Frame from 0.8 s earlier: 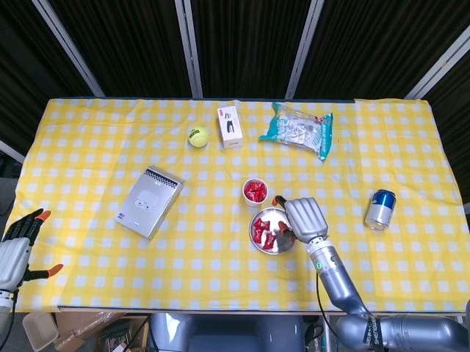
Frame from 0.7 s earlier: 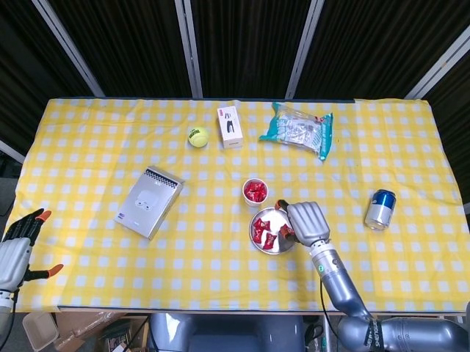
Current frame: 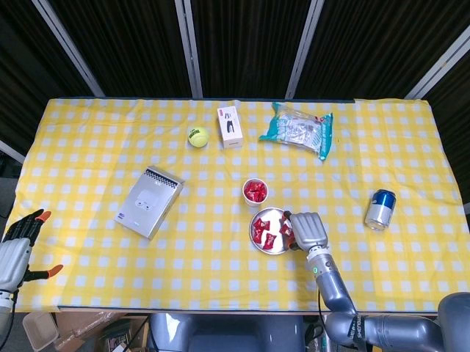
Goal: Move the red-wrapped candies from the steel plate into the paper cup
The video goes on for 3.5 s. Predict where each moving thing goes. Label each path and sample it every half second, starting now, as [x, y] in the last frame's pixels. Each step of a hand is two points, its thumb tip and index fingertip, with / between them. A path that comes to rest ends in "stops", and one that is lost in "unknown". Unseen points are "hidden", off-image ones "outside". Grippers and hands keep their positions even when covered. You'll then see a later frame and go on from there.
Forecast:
red-wrapped candy: [285, 229] [287, 231] [287, 233] [277, 219] [267, 197] [262, 193] stops
right robot hand: [290, 244]/[283, 219] [289, 241]/[285, 224] [287, 239]/[285, 228] [276, 224]/[274, 213] [265, 202]/[263, 192] [260, 199]/[256, 185] [267, 203]/[261, 178] [277, 208]/[270, 180]

